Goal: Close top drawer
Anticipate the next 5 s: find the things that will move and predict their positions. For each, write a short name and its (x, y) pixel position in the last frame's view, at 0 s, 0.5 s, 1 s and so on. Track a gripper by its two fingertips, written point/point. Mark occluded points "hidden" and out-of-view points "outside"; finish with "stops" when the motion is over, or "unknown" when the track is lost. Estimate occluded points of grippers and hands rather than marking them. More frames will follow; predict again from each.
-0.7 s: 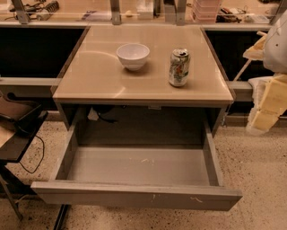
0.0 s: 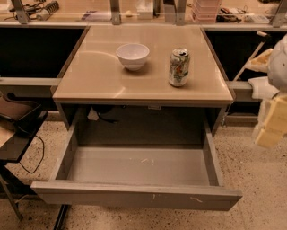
gray drawer: (139, 161) (139, 161) (139, 161) (139, 161) (139, 161) (139, 161) (139, 159) (139, 155) (139, 149) (140, 142) (140, 134)
robot gripper: (245, 66)/(257, 146) (249, 110)/(265, 199) (252, 159)/(268, 223) (252, 197)/(265, 228) (244, 208)/(254, 228) (204, 223)/(216, 228) (183, 210)/(196, 228) (177, 195)/(190, 228) (179, 186)/(193, 228) (179, 175)/(193, 226) (173, 162)/(187, 214)

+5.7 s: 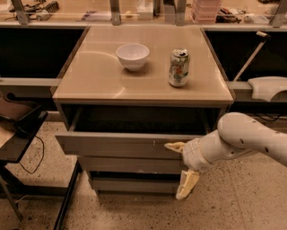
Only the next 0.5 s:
robot gripper: (165, 145)/(178, 198) (165, 138)/(178, 191)

